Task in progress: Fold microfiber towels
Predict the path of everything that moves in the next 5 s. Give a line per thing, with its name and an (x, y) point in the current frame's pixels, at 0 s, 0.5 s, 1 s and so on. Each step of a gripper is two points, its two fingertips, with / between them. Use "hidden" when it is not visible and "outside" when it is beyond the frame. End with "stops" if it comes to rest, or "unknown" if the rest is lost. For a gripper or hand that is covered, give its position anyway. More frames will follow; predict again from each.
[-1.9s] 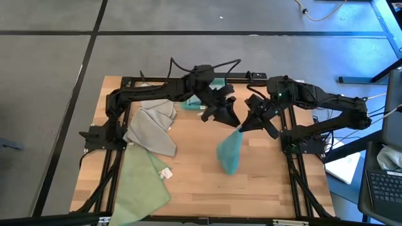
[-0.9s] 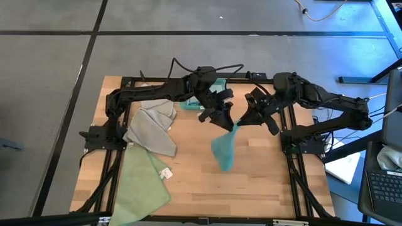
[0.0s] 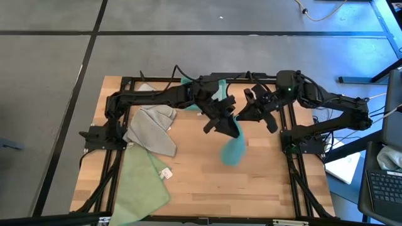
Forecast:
teal microfiber towel: (233, 143) (236, 133) (231, 138) (229, 142) (229, 138) (232, 132) (235, 126) (230, 124) (221, 129) (225, 150) (228, 162)
robot's left gripper: (239, 136)/(237, 138) (238, 134)/(237, 136) (231, 133)/(230, 136) (233, 146)/(231, 148) (231, 142)/(229, 143) (226, 140)/(226, 140) (209, 123)/(209, 123) (209, 121)/(209, 121) (203, 113)/(203, 113) (200, 109)/(200, 109) (201, 117)/(201, 117)
robot's right gripper: (235, 119)/(235, 119) (239, 116)/(239, 116) (243, 114)/(243, 114) (246, 106)/(246, 106) (245, 107)/(245, 107) (244, 110)/(244, 110) (243, 109)/(243, 108) (236, 110)/(236, 109) (231, 123)/(231, 123) (237, 161)/(236, 159) (231, 151)/(230, 145)

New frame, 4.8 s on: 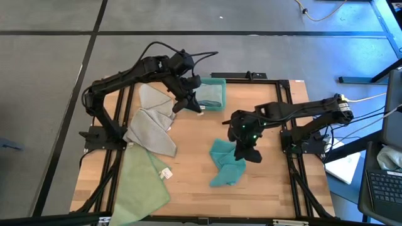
robot's left gripper: (200, 113)/(200, 113) (196, 115)/(196, 115) (175, 87)/(175, 87) (152, 32)/(152, 32) stops
robot's right gripper: (236, 160)/(234, 156) (232, 144)/(232, 140) (251, 127)/(251, 123) (260, 125)/(260, 121) (261, 129)/(261, 125) (260, 129)/(260, 125) (248, 148)/(248, 145) (232, 154)/(232, 151) (226, 163)/(225, 160) (223, 161)/(221, 157) (225, 162)/(222, 156)

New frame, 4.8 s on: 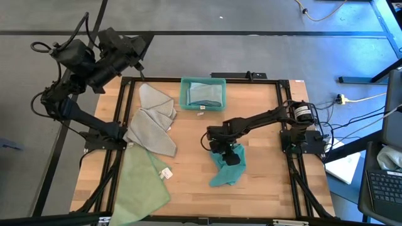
teal microfiber towel: (228, 162) (229, 164) (230, 165) (229, 165) (237, 164) (241, 163) (241, 162) (237, 162) (231, 157) (224, 151) (221, 148)
robot's left gripper: (153, 32)/(153, 32) (155, 35)/(155, 35) (155, 35)/(155, 35) (157, 37)/(157, 37) (162, 42)/(162, 42) (171, 55)/(171, 55) (189, 74)/(189, 74) (202, 99)/(202, 99) (192, 103)/(192, 103) (174, 111)/(174, 111) (187, 128)/(187, 128)
robot's right gripper: (223, 161)/(220, 154) (227, 164)/(224, 159) (229, 164)/(228, 162) (233, 159)/(233, 159) (270, 164)/(269, 162) (271, 167)/(270, 163) (243, 154)/(243, 150) (234, 153)/(234, 151) (190, 139)/(191, 137) (217, 137)/(217, 136) (250, 136)/(250, 135)

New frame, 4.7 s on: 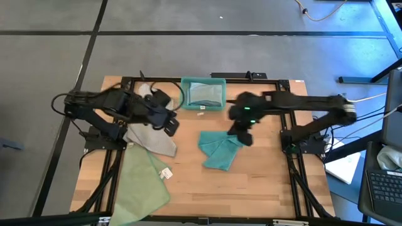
robot's left gripper: (177, 115)/(177, 115) (194, 138)/(194, 138) (200, 162)/(205, 166) (206, 166)/(211, 170) (201, 165)/(205, 167) (197, 165)/(202, 165) (203, 160)/(208, 161) (208, 166)/(213, 166) (214, 166)/(216, 167) (232, 159)/(232, 159) (233, 165)/(233, 165)
robot's right gripper: (229, 135)/(229, 134) (263, 136)/(263, 136) (280, 144)/(280, 143) (283, 141)/(283, 141) (281, 139)/(281, 139) (276, 134)/(276, 133) (269, 136)/(269, 135) (271, 139)/(271, 139) stops

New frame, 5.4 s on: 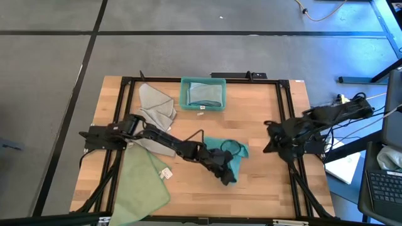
teal microfiber towel: (226, 155) (231, 168) (231, 168) (236, 168) (239, 168) (241, 169) (242, 168) (237, 164) (231, 158) (227, 154) (227, 154)
robot's left gripper: (236, 183)/(236, 183) (240, 198)/(241, 199) (240, 197)/(241, 198) (239, 199)/(240, 200) (238, 200)/(239, 201) (229, 178)/(230, 180) (214, 142)/(214, 143) (195, 124)/(195, 126) (183, 119)/(184, 121) (180, 118)/(181, 120) (182, 113)/(183, 115)
robot's right gripper: (264, 154)/(263, 153) (254, 163)/(254, 162) (248, 168)/(248, 168) (263, 159)/(263, 159) (270, 155)/(270, 155) (261, 158)/(261, 158) (246, 161)/(246, 161) (229, 153)/(230, 153) (207, 137)/(207, 136) (215, 140)/(215, 140) (215, 150)/(217, 144)

